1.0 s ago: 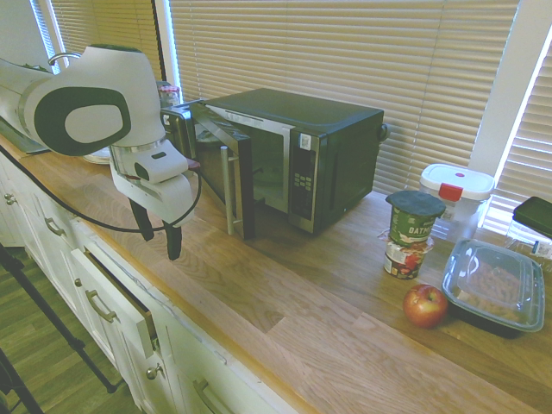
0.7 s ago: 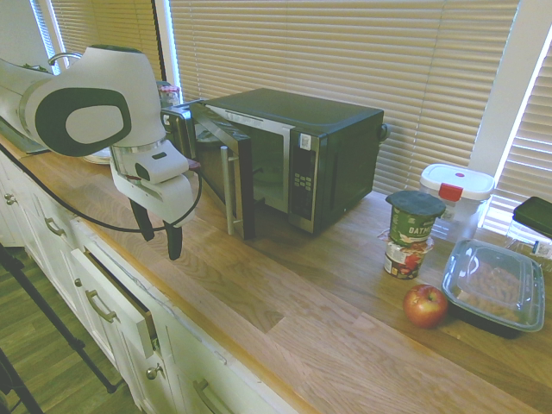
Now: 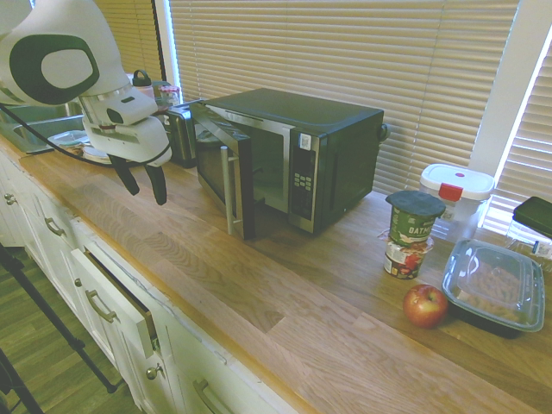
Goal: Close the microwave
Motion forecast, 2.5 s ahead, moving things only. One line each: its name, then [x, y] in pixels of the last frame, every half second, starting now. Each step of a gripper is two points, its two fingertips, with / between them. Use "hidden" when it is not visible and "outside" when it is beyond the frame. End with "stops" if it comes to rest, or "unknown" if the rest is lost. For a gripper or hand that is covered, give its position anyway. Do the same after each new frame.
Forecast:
black microwave door: [220, 165] [220, 165] [227, 164] [238, 160] stops
gripper: [166, 197]/[142, 189] [195, 170]/[172, 162] [230, 161]/[209, 153] [263, 152]/[242, 144] [265, 150]/[243, 142] [247, 160]/[224, 152]

